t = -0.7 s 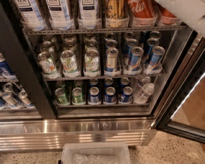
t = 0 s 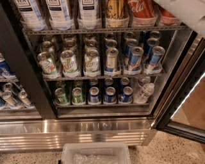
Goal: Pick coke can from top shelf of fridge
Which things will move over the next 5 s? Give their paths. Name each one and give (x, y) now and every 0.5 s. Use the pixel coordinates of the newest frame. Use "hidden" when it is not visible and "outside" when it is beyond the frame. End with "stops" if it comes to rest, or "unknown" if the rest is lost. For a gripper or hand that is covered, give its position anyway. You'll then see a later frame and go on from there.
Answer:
red Coca-Cola can: (171, 10) (171, 9) (171, 8) (171, 7) (171, 7) (172, 6) (173, 5) (177, 5) (180, 4) (182, 4) (181, 7)

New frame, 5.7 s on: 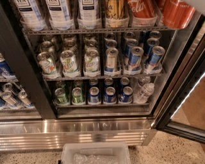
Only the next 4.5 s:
red Coca-Cola can: (179, 11) (179, 15) (177, 18) stops

